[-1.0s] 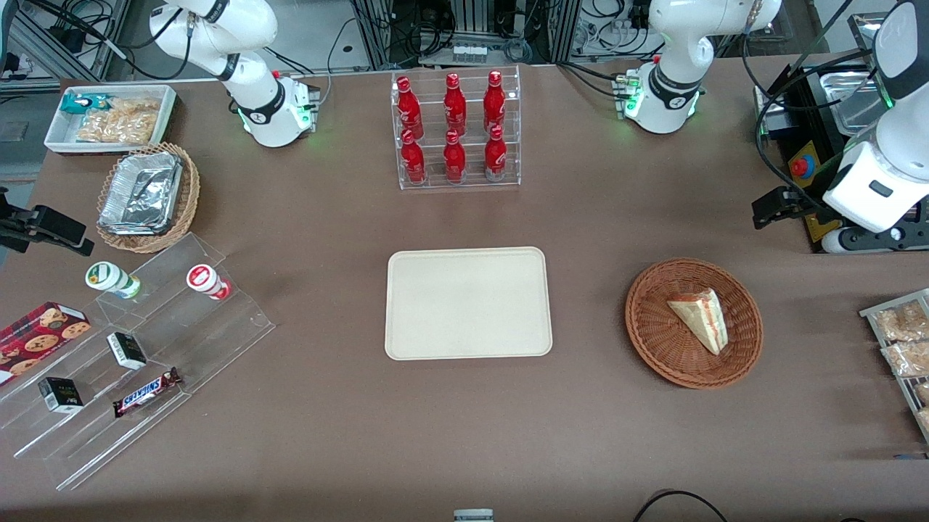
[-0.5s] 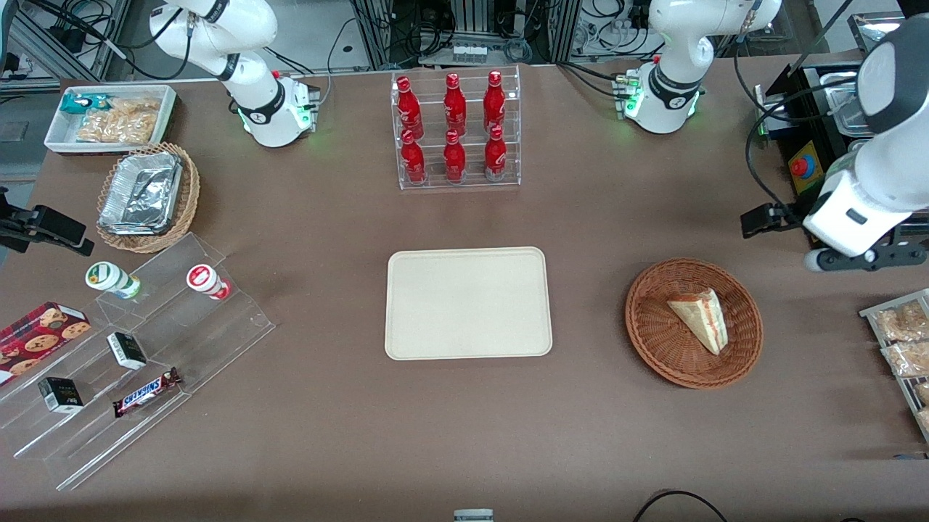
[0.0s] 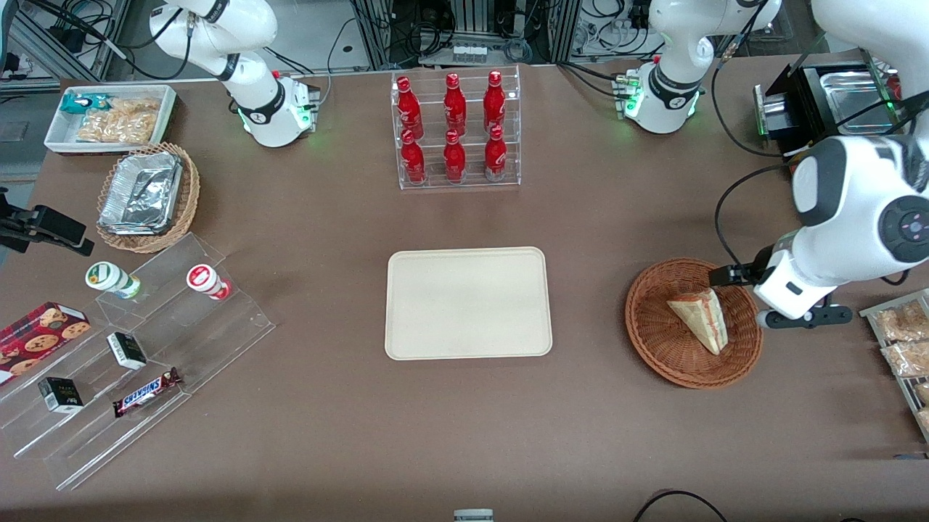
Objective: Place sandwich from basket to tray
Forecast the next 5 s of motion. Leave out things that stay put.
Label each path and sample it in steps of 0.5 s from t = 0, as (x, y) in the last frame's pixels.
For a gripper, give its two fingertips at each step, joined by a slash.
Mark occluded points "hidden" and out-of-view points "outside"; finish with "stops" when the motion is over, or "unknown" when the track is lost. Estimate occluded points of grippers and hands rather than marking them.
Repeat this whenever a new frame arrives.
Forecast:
wrapped triangular sandwich: (701, 319) (701, 319) (701, 319) (701, 319) (705, 318) (662, 323) (578, 313) (492, 302) (475, 301) (468, 300) (467, 300)
gripper: (714, 283)/(761, 279) (703, 297)/(745, 288) (694, 313)/(725, 292) (689, 318)/(714, 297) (700, 308)/(708, 303) (665, 311)/(672, 311) (557, 300)/(563, 300) (490, 284)/(496, 283) (468, 281)/(474, 281) (456, 287)/(477, 285) (465, 280)/(507, 274)

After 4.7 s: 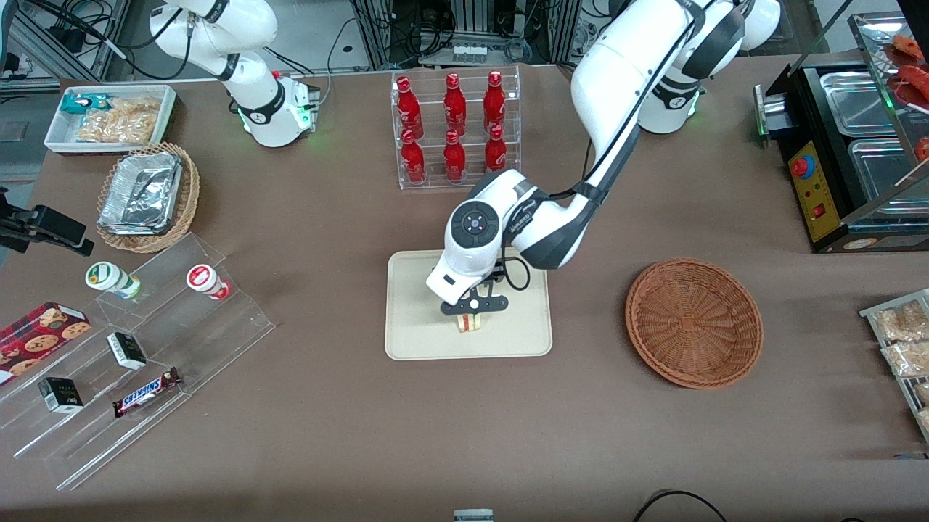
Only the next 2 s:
gripper: (451, 286)/(483, 283) (490, 283)/(534, 274) (568, 287)/(615, 276) (649, 263)/(699, 256) (723, 228)/(779, 226)

